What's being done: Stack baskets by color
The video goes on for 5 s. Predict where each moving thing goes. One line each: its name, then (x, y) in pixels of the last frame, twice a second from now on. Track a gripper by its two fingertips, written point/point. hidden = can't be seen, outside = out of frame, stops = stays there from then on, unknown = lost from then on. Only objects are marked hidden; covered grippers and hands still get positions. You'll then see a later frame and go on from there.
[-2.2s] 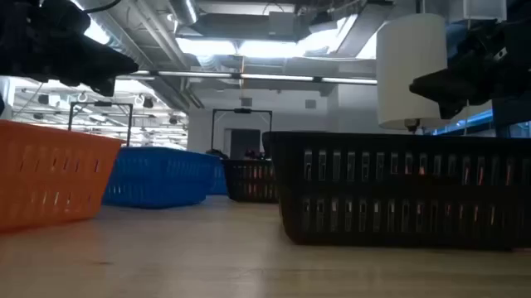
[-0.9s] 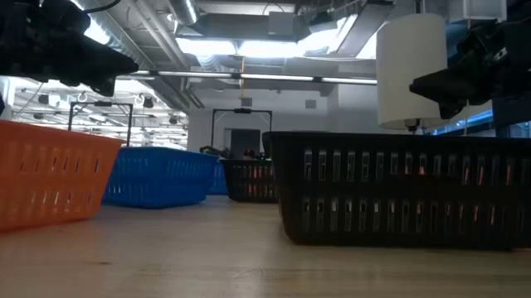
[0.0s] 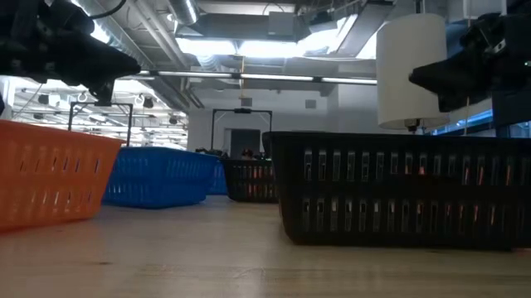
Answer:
orange plastic basket: (460, 186) (460, 186) (460, 186) (460, 186) (460, 186) (460, 186) (460, 186) (460, 186) (460, 186) (440, 185) (425, 184)
robot's left gripper: (138, 66)/(135, 62) (141, 45)/(138, 42) (143, 49)/(141, 46) (143, 49)/(141, 47) stops
robot's right gripper: (412, 73)/(409, 77) outside outside (384, 31)/(383, 35) (370, 80)/(369, 83) (391, 99)/(390, 101) (414, 98)/(415, 101) (418, 132)/(418, 137) (404, 164)/(405, 167) (383, 173)/(383, 172) (358, 149)/(358, 148)

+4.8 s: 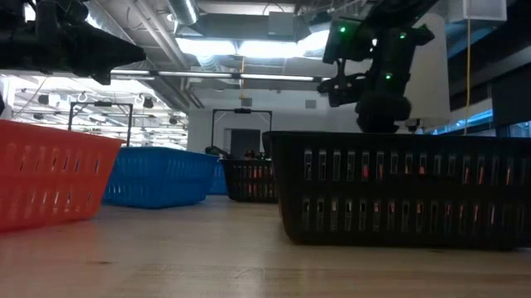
robot's left gripper: (144, 53)/(142, 51) (144, 53)/(142, 51) (144, 43)/(142, 40) (152, 46)/(154, 44) (177, 73)/(180, 73) (171, 108)/(175, 108) (167, 143)/(171, 144) (167, 151)/(172, 151) (164, 151)/(169, 151) (151, 166)/(156, 166) (161, 165)/(166, 166)
robot's right gripper: (365, 168)/(364, 167) (368, 95)/(367, 96) (376, 73)/(376, 77) (378, 87)/(378, 91) (379, 86)/(379, 89) (380, 87)/(380, 91) stops

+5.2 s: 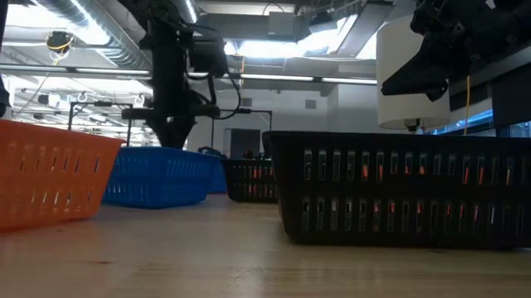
blue plastic basket: (212, 175) (212, 175) (212, 175) (212, 175) (212, 175) (212, 175) (212, 176) (203, 151) (187, 108) (178, 104) (175, 126)
robot's left gripper: (173, 157)/(178, 157) (180, 148)/(184, 148) (215, 140)/(218, 140) (211, 141)/(213, 141) (208, 146)/(212, 146) (206, 163)/(210, 166) (201, 182)/(203, 186) (189, 166)/(189, 166) (172, 94)/(172, 94) (151, 110)/(151, 110) (148, 139)/(148, 139)

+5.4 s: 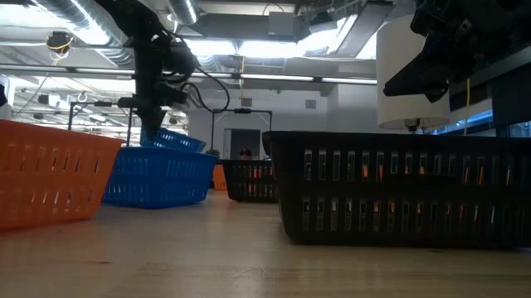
blue plastic basket: (173, 144) (168, 150) hidden hidden hidden hidden hidden hidden (168, 172) stops
blue plastic basket: (155, 177) (155, 177) (155, 177) (155, 177) (155, 177) (155, 177) (155, 177) (155, 177) (136, 151) (146, 132) (165, 116)
robot's left gripper: (153, 139)/(153, 139) (158, 138)/(156, 139) (161, 136)/(158, 138) (180, 125)/(180, 122) (185, 102)/(180, 94) (184, 127)/(176, 126) (179, 148)/(170, 147) (183, 174)/(174, 174) (153, 151)/(152, 151) (178, 70)/(178, 70) (180, 82)/(180, 82)

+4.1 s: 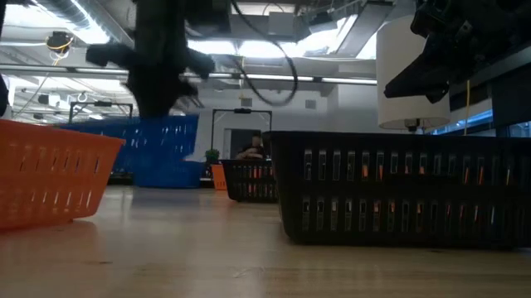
blue plastic basket: (131, 145) (150, 129) (169, 113) (170, 129) (166, 143) (168, 144) (169, 153) (169, 157) stops
robot's left gripper: (153, 133)/(153, 133) (179, 65)/(179, 65) (179, 88)/(179, 88) (173, 123)/(173, 123) (173, 136)/(173, 136) (178, 135)/(178, 135) (177, 133)/(175, 135) (186, 130)/(185, 132) (189, 139)/(188, 141) (185, 129)/(183, 131) (162, 111)/(162, 111)

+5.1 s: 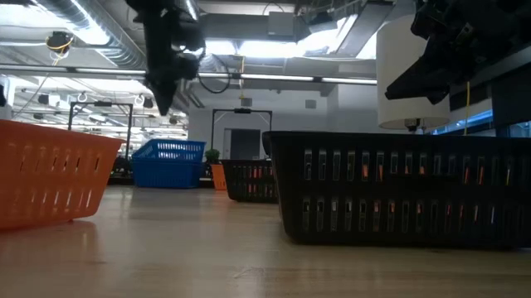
robot's left gripper: (166, 116)/(167, 116) (187, 137)/(191, 137) (198, 139)/(202, 139) (202, 142)/(207, 142) (206, 152)/(211, 152) (208, 148)/(213, 148) (159, 124)/(164, 125) (140, 140)/(146, 141) (145, 142)/(150, 143) stops

